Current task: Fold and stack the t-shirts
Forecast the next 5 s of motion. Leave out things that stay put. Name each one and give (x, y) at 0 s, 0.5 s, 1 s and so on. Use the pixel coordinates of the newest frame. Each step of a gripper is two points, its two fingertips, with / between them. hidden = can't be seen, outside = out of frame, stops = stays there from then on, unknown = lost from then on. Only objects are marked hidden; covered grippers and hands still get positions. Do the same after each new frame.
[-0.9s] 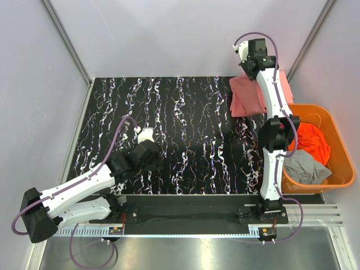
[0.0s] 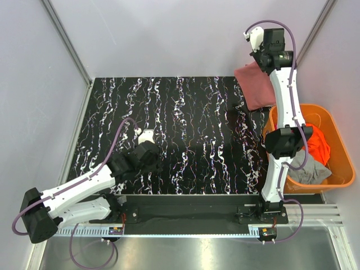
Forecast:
folded pink t-shirt: (262, 86) (261, 84) (261, 83) (264, 83) (267, 85) (267, 84) (267, 84) (268, 86) stops
robot's left gripper: (151, 163)/(162, 163) (152, 164)/(163, 164) (152, 164)/(163, 164) (153, 165)/(163, 165) (153, 166)/(164, 166) (155, 164)/(165, 165) (156, 162)/(167, 163) (158, 159)/(169, 160) (157, 157)/(168, 159) (155, 162)/(167, 161) (159, 173)/(167, 168)
robot's right gripper: (266, 63)/(266, 63) (268, 59)/(268, 59) (267, 59)/(267, 59) (272, 61)/(272, 61) (273, 64)/(273, 64) (275, 61)/(275, 61) (278, 61)/(278, 61) (279, 64)/(281, 64) (276, 56)/(295, 52) (215, 73)/(233, 71) (217, 148)/(230, 158)

